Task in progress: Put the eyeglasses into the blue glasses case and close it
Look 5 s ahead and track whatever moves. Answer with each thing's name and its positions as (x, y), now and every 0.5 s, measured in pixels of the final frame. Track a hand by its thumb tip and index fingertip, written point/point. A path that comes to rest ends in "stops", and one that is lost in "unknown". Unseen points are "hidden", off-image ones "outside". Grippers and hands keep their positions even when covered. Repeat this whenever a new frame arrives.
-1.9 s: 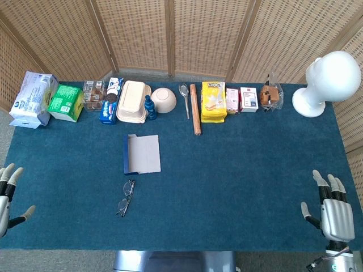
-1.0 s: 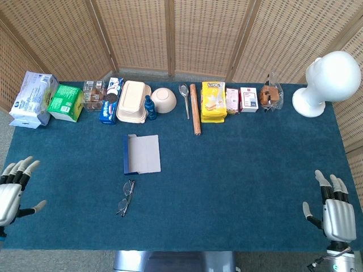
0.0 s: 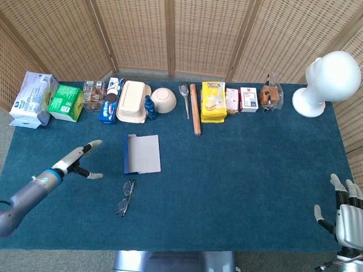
blue glasses case: (142, 154) (142, 154) (143, 155) (149, 158) (158, 166) (160, 176) (160, 179) stops
left robot hand: (102, 176)/(102, 142) (119, 164)/(117, 135) (131, 160)/(129, 131) (147, 158)/(147, 130) (164, 164)/(166, 134) (169, 176)/(176, 145) (165, 171)/(175, 137) (147, 170)/(165, 142) (129, 191)/(151, 166) (125, 193)/(142, 183) (127, 195)/(142, 192)
right robot hand: (316, 206)/(333, 175) (323, 209)/(341, 179) (328, 212)/(348, 182) (334, 216)/(356, 186) (337, 217)/(359, 188) (337, 218)/(359, 188) (336, 216)/(358, 187) (327, 211)/(346, 181) (319, 208)/(336, 178) (317, 207)/(334, 177) (320, 208)/(338, 178)

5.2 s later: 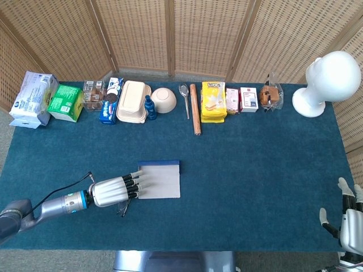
thin-framed eyeglasses: (126, 198) (126, 198) (128, 199) (130, 199) (130, 199) (130, 199) (131, 198) (132, 197) stops
right robot hand: (322, 209)/(341, 178) (325, 210)/(345, 180) (328, 211)/(348, 181) (329, 212)/(350, 182) (330, 213)/(352, 183) (332, 214)/(355, 184) (332, 215)/(356, 185) (333, 215)/(357, 185) (334, 216)/(358, 186) stops

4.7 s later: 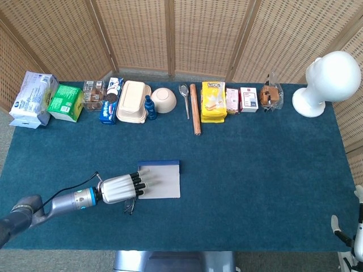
thin-framed eyeglasses: (132, 196) (136, 197) (138, 196) (144, 194) (153, 192) (151, 184) (143, 178) (139, 175) (143, 175) (147, 175) (148, 176)
left robot hand: (132, 194)/(138, 194) (136, 197)/(142, 196) (138, 195)/(144, 195) (144, 193)/(150, 192) (153, 189)/(159, 188) (151, 180)/(158, 178) (143, 175)/(148, 173) (139, 172)/(145, 170) (143, 171)/(149, 169) (147, 174)/(161, 165) (151, 179)/(172, 161)
right robot hand: (334, 216)/(358, 186) (336, 217)/(361, 187) (338, 218)/(362, 188) (339, 219)/(362, 189) (341, 220)/(362, 191) (342, 222)/(362, 192) (340, 220)/(362, 191) (340, 221)/(362, 191) (343, 223)/(362, 193) stops

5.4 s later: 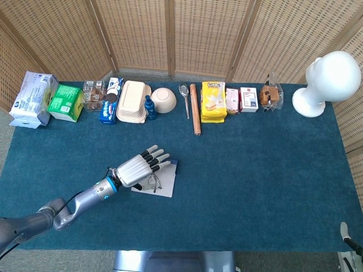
thin-framed eyeglasses: (148, 176) (148, 176) (148, 176) (148, 175) (151, 172) (153, 169) (153, 169) (153, 169) (154, 168) (155, 166) (155, 165)
left robot hand: (154, 186)/(170, 163) (154, 192)/(172, 169) (154, 190)/(174, 171) (157, 188)/(177, 170) (161, 182)/(180, 165) (163, 175)/(182, 156) (162, 172)/(180, 152) (157, 178)/(175, 159) (160, 176)/(180, 158) (162, 172)/(181, 153) (162, 168)/(181, 147)
right robot hand: (343, 223)/(362, 193) (343, 223)/(362, 194) (343, 223)/(362, 194) (345, 224)/(362, 195) (347, 226)/(362, 196) (347, 226)/(362, 197) (347, 226)/(362, 197) (345, 226)/(362, 196) (348, 227)/(362, 198) stops

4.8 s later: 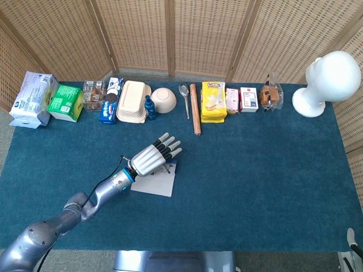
blue glasses case: (154, 175) (154, 175) (154, 175) (154, 176) (155, 179) (157, 182) (157, 183) (156, 185) (151, 189) (146, 194) (146, 194)
thin-framed eyeglasses: (155, 165) (155, 165) (155, 165) (156, 166) (156, 169) (158, 172) (159, 173) (158, 174) (154, 179) (150, 184) (150, 184)
left robot hand: (162, 168)/(181, 149) (160, 169)/(177, 144) (156, 173)/(170, 145) (154, 177)/(166, 152) (156, 185)/(167, 160) (161, 189)/(171, 163) (162, 188)/(173, 161) (164, 194)/(176, 168) (161, 198)/(172, 174) (154, 204)/(166, 177) (147, 196)/(157, 168)
right robot hand: (350, 229)/(362, 199) (345, 226)/(362, 197) (340, 224)/(362, 195) (338, 223)/(362, 194) (338, 224)/(362, 194) (340, 225)/(362, 196) (342, 226)/(362, 196) (343, 227)/(362, 197) (342, 227)/(362, 197) (340, 226)/(362, 197) (336, 224)/(362, 195)

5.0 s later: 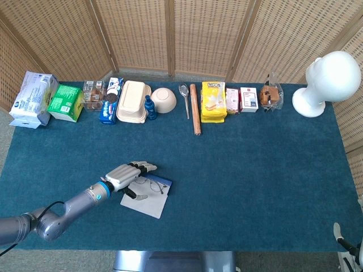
blue glasses case: (146, 194) (149, 200) (150, 209) (149, 215) (150, 218) (150, 219) (150, 219) (148, 222) (145, 225) (140, 229) (137, 232)
thin-framed eyeglasses: (150, 184) (152, 190) (153, 199) (153, 204) (151, 208) (151, 209) (151, 209) (151, 211) (148, 214) (143, 218) (139, 220)
left robot hand: (147, 196)/(157, 168) (145, 209)/(157, 180) (144, 219)/(157, 190) (142, 226)/(157, 197) (140, 232)/(155, 201) (143, 226)/(157, 196) (154, 227)/(168, 198) (155, 233)/(171, 204) (150, 239)/(166, 209) (143, 242)/(159, 212) (139, 245)/(154, 213)

